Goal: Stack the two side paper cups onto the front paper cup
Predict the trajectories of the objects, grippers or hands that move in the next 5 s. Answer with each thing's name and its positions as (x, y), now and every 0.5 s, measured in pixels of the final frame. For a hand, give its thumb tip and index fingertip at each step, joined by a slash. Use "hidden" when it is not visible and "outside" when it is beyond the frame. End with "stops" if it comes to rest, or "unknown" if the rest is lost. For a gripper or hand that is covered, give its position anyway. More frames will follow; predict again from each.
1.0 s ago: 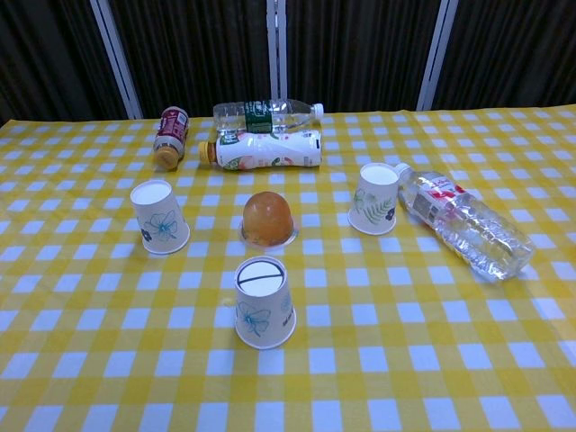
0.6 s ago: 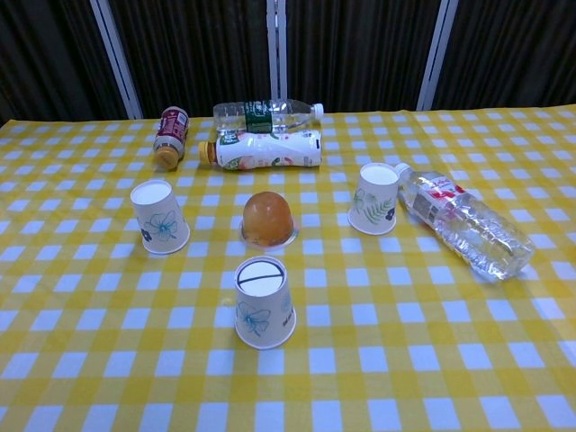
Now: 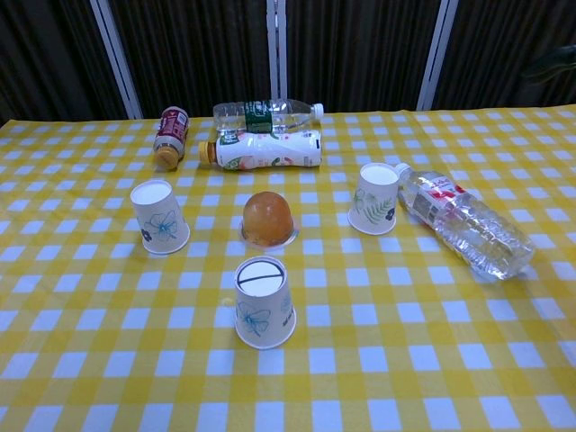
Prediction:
paper cup with green fern print: (374, 199) (374, 199) (374, 199) (379, 200) (355, 186) (317, 215) (275, 250) (260, 263) (264, 297) stops
right robot hand: (574, 139)/(523, 76) (414, 160)/(364, 102) (383, 189)/(343, 140) (380, 190)/(358, 168) (362, 175)/(331, 149) (334, 204)/(280, 173) (285, 243)/(230, 212) (270, 254)/(203, 204) (319, 252)/(204, 149) (448, 171)/(361, 75) (574, 110)/(533, 29)

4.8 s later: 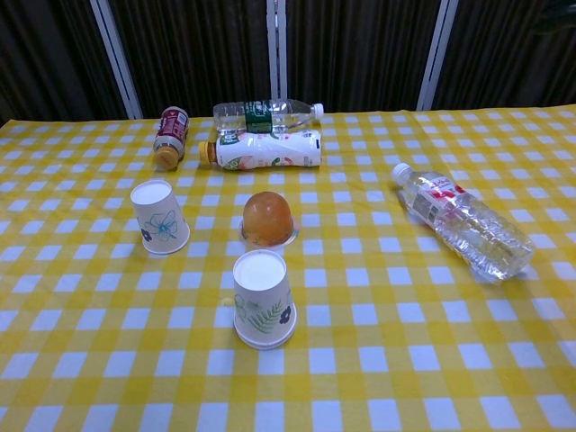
paper cup with blue flower print: (159, 217) (159, 217) (159, 217) (161, 216) (166, 197) (178, 175) (206, 215) (235, 247) (252, 254) (263, 290) (263, 290)
left robot hand: outside (46, 194)/(110, 102) (119, 210)/(164, 162) (145, 212)/(179, 173) (151, 194)/(180, 161) (164, 171)/(188, 139) (184, 210)/(220, 174) (208, 242)/(253, 202) (231, 253)/(273, 213) (227, 284)/(326, 172) (124, 206)/(184, 84)

